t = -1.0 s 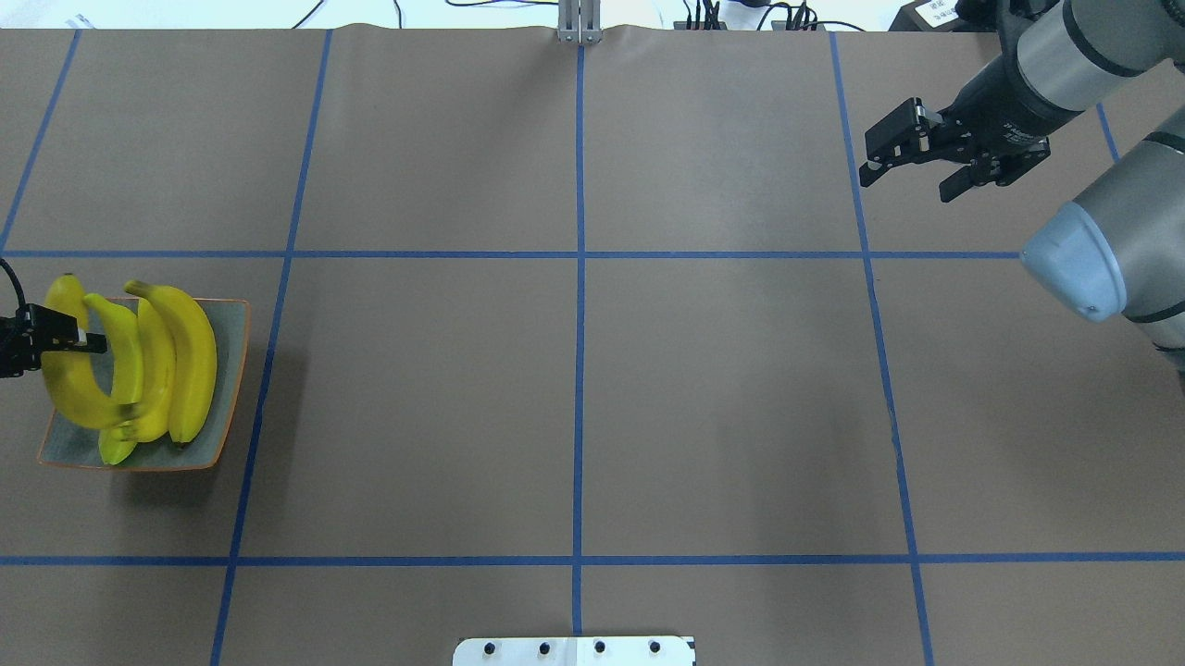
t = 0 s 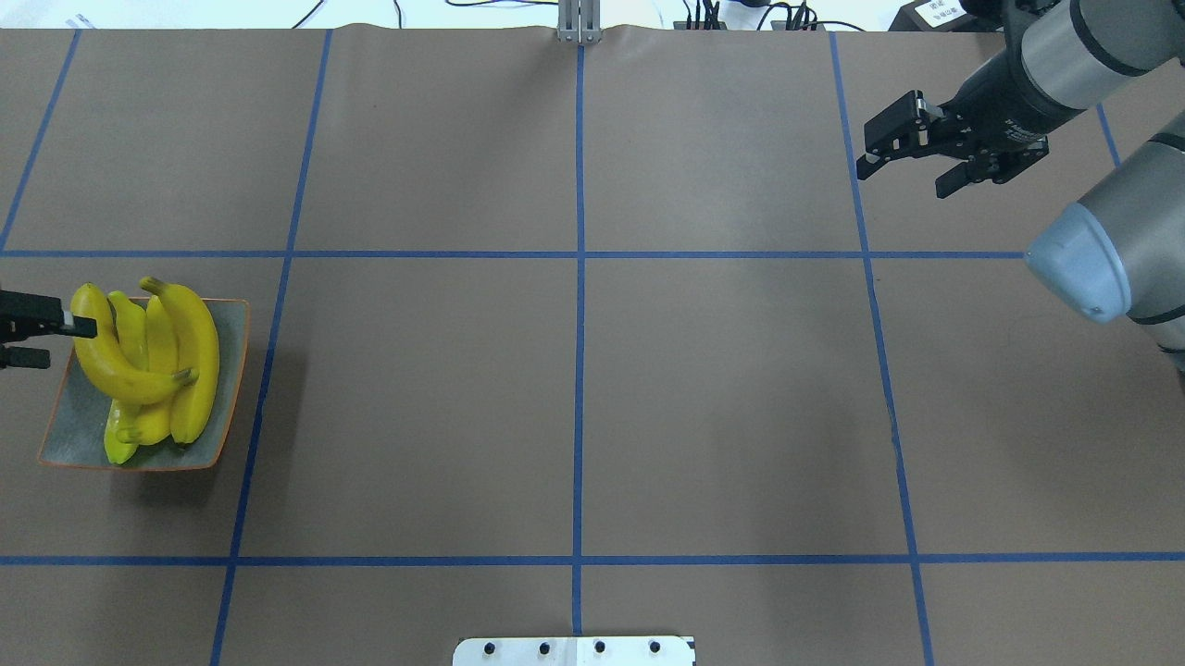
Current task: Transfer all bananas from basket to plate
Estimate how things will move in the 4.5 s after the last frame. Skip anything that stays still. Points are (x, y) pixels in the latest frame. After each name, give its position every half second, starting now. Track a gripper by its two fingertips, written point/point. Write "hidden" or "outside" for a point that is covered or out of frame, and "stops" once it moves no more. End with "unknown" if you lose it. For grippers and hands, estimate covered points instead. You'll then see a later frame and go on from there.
robot's left gripper: (39, 349)/(81, 320) outside outside outside outside outside outside stops
robot's right gripper: (866, 175)/(939, 191) (977, 145)/(1052, 164) (1127, 165)/outside outside outside stops

